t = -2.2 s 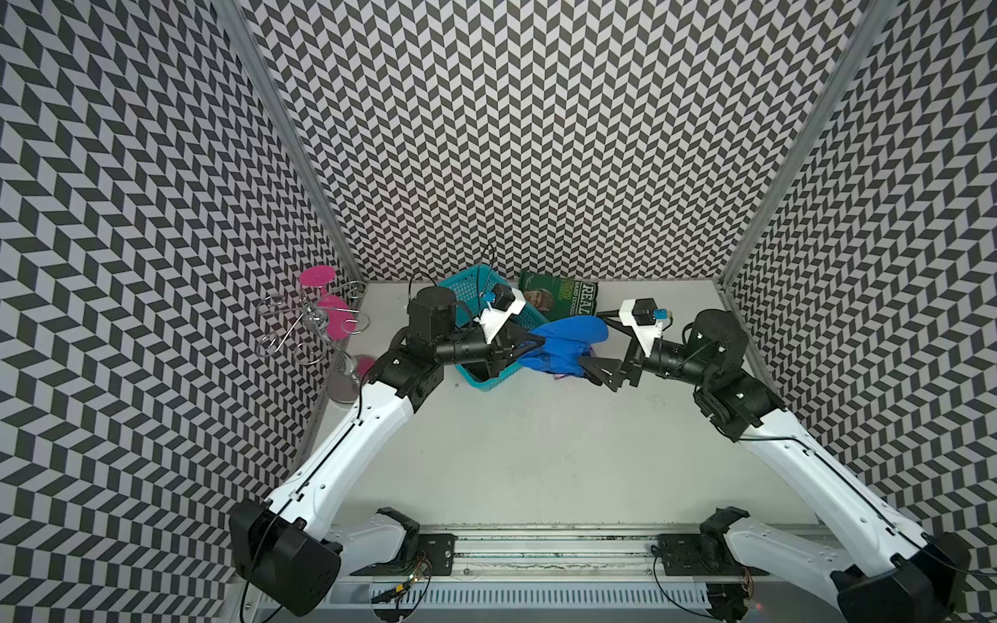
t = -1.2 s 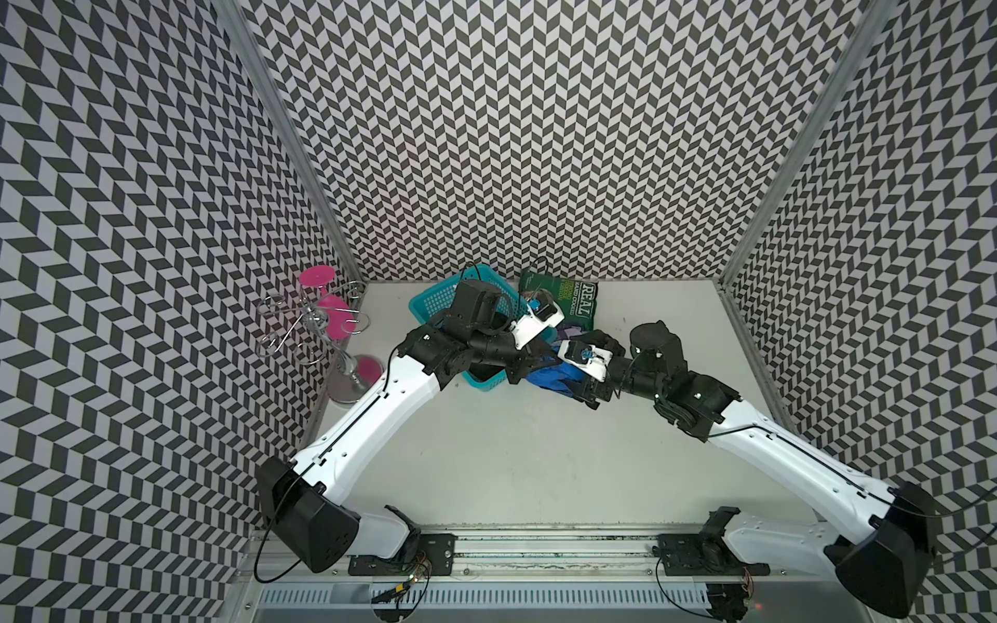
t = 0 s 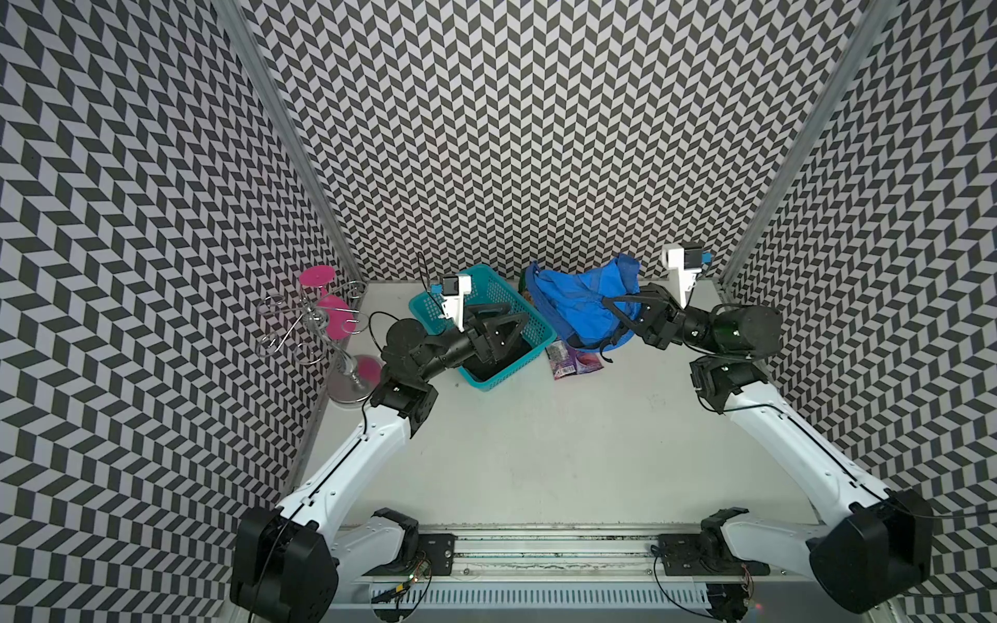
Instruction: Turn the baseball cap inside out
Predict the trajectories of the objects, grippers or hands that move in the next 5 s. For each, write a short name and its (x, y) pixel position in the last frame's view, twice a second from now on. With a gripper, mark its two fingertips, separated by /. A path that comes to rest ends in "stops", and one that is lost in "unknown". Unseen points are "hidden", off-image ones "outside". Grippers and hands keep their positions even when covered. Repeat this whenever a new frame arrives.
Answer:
blue baseball cap: (583, 302) (587, 307) (577, 316) (560, 312) (541, 305) (547, 314) (547, 316) (550, 321) (556, 329) (548, 340) (547, 335)
robot's left gripper: (509, 305)/(526, 316) (542, 305)/(544, 321) (555, 305)/(553, 322) (551, 312)/(551, 313) (529, 308)/(530, 308) (539, 317)/(540, 316) (540, 317)/(541, 317) (542, 322)/(543, 322) (548, 332)/(549, 333) (539, 342)/(540, 342) (537, 339)/(538, 340)
robot's right gripper: (604, 297)/(603, 294) (615, 299)/(612, 296) (608, 300)/(606, 298) (599, 313)/(601, 305) (603, 322)/(629, 296) (544, 347)/(579, 310) (549, 334)/(590, 306) (559, 316)/(605, 293) (542, 319)/(583, 289) (533, 328)/(571, 295) (532, 339)/(567, 305)

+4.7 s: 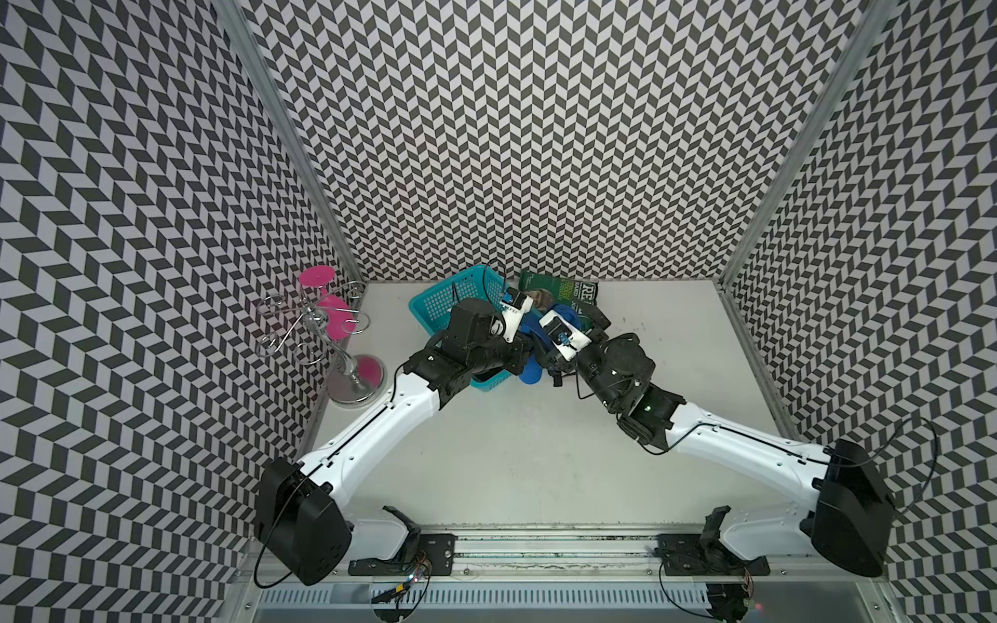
blue baseball cap: (548, 340) (547, 332) (544, 322) (544, 340) (544, 349) (553, 360) (562, 371) (577, 380) (573, 383) (578, 381) (568, 377)
robot's left gripper: (538, 342)/(539, 343) (536, 337)/(537, 337) (532, 329)/(533, 330) (536, 344)/(537, 345) (539, 351)/(540, 352) (525, 350)/(526, 352) (536, 349)/(546, 360) (501, 342)/(532, 368) (551, 354)/(562, 375) (566, 371)/(569, 380) (563, 363)/(564, 364)
robot's right gripper: (532, 330)/(569, 297) (532, 336)/(569, 304) (532, 328)/(558, 308) (546, 316)/(569, 301) (543, 323)/(552, 315) (537, 344)/(538, 343) (547, 375)/(547, 373) (564, 356)/(564, 355) (564, 357)/(564, 357) (564, 351)/(564, 350) (570, 344)/(577, 326)

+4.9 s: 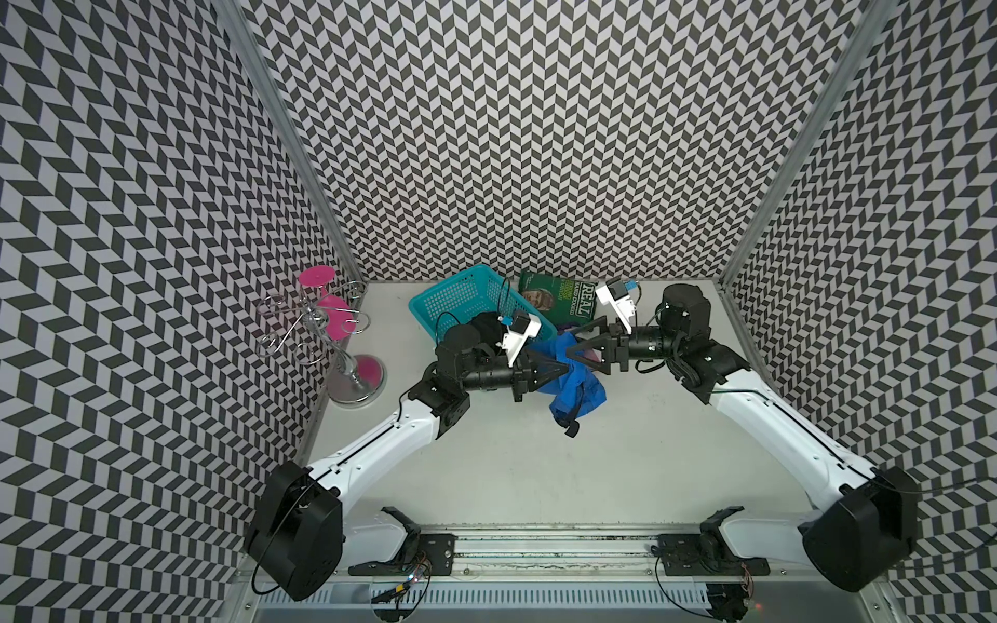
blue baseball cap: (572, 378) (553, 369) (558, 360) (555, 353) (556, 362) (542, 369) (539, 347) (530, 340) (532, 339) (534, 338) (539, 343)
robot's left gripper: (567, 367)/(567, 368) (556, 336)/(557, 337) (555, 333)/(555, 334) (555, 333)/(556, 334) (552, 336)/(552, 337) (548, 352)/(548, 353) (540, 320)/(541, 321) (536, 304)/(536, 304) (545, 303)/(545, 303) (548, 305)/(549, 305) (535, 303)/(536, 303)
robot's right gripper: (567, 350)/(569, 336) (582, 340)/(593, 325) (572, 345)/(576, 337) (567, 346)/(568, 341) (576, 329)/(576, 329) (575, 329)/(575, 329) (597, 350)/(618, 319) (569, 369)/(608, 334) (553, 360)/(593, 328) (567, 332)/(599, 315) (561, 338)/(563, 335)

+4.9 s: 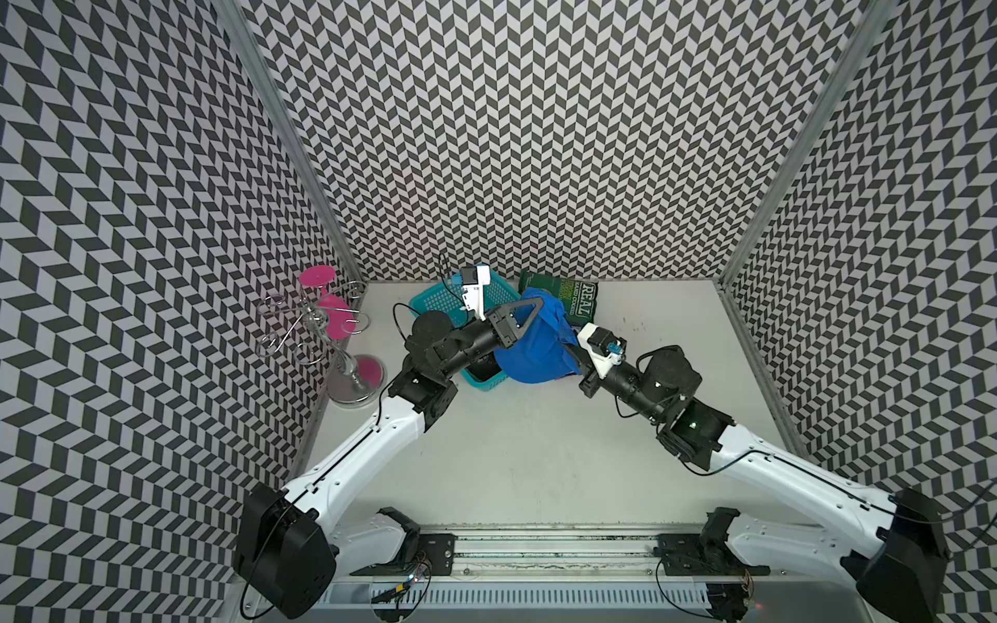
blue baseball cap: (536, 338) (552, 362) (566, 380) (568, 375) (571, 375) (568, 372) (565, 370) (561, 376) (559, 370) (561, 358) (562, 352)
robot's left gripper: (539, 301)/(539, 301) (543, 322)/(547, 321) (520, 316)/(539, 336) (552, 334)/(568, 362) (566, 347)/(571, 357) (563, 344)/(565, 347) (558, 344)/(561, 348) (548, 348)/(549, 351) (544, 344)/(546, 346) (547, 322)/(548, 323) (548, 317)/(549, 318)
robot's right gripper: (560, 338)/(562, 336) (558, 366)/(558, 364) (569, 358)/(569, 356) (568, 352)/(568, 350) (569, 351)/(568, 346) (580, 342)/(579, 332) (586, 329)/(586, 329) (593, 323)/(594, 322) (602, 328)/(613, 327) (612, 336)/(611, 341) (600, 343)/(593, 350)

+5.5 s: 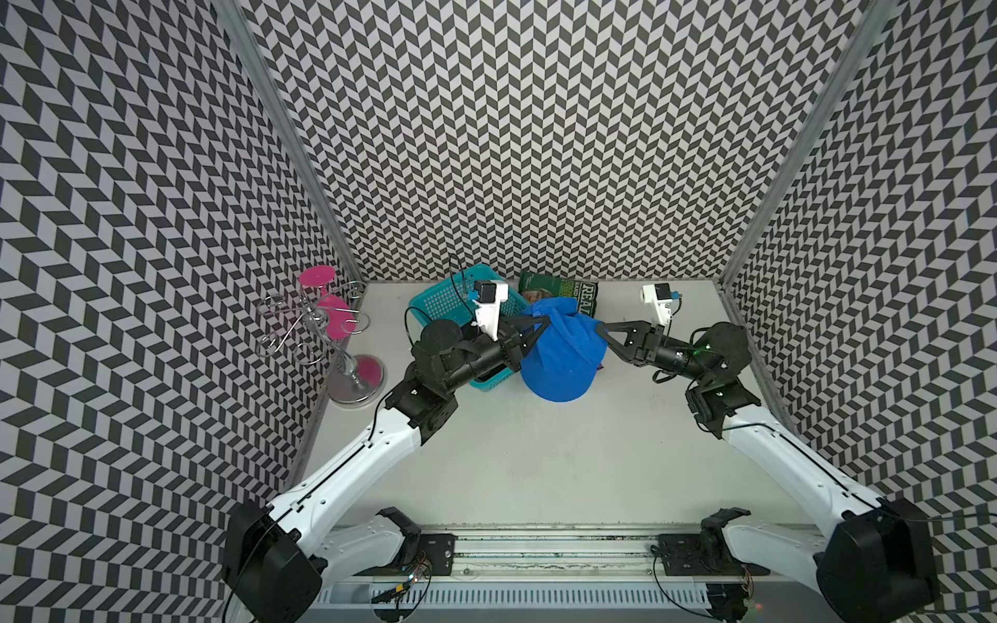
blue baseball cap: (562, 350) (547, 361) (551, 369) (559, 383) (572, 369) (581, 339) (590, 329) (593, 334) (585, 334) (562, 335) (573, 361)
robot's left gripper: (545, 319)/(547, 320) (542, 332)/(543, 332) (549, 337)/(550, 338) (561, 349)/(562, 350) (550, 338)/(568, 350) (514, 349)/(535, 349) (530, 331)/(538, 340) (548, 338)/(550, 353) (552, 344)/(552, 350) (540, 339)/(541, 339) (547, 364)/(548, 365)
robot's right gripper: (596, 327)/(595, 329) (587, 346)/(587, 346) (602, 342)/(621, 334) (563, 369)/(583, 339) (565, 346)/(566, 345) (592, 314)/(593, 313) (608, 298)/(608, 296) (609, 300)/(609, 298) (615, 297)/(616, 296) (625, 317)/(645, 310) (609, 343)/(620, 327)

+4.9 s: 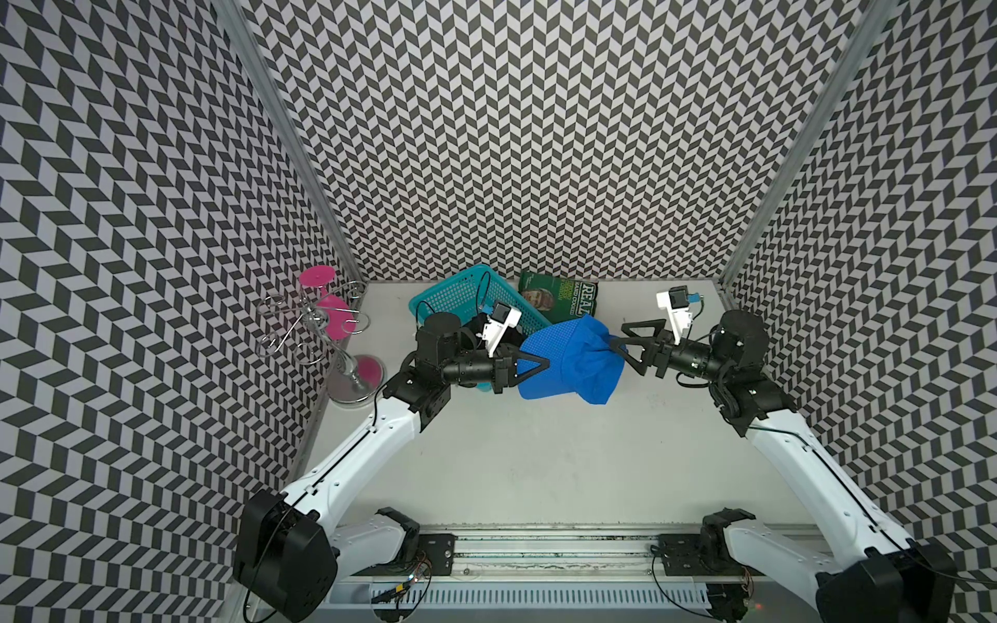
blue baseball cap: (573, 360) (573, 358) (573, 343) (572, 354) (572, 364) (572, 362) (571, 362) (571, 364) (573, 370) (578, 389) (583, 408)
robot's left gripper: (547, 363)/(547, 364) (548, 366)/(549, 367) (537, 350)/(538, 350) (539, 366)/(540, 367) (542, 364)/(543, 364) (543, 360)/(544, 361) (544, 361)/(545, 362) (545, 365)/(545, 365) (544, 369)/(545, 370) (539, 405)/(544, 402) (541, 448)/(556, 442)
robot's right gripper: (610, 342)/(621, 328) (597, 352)/(607, 333) (605, 327)/(605, 326) (608, 340)/(626, 325) (617, 358)/(624, 361) (617, 365)/(620, 369) (617, 362)/(619, 364) (615, 360)/(618, 361) (618, 357)/(619, 357) (611, 364)/(616, 363) (611, 385)/(617, 382)

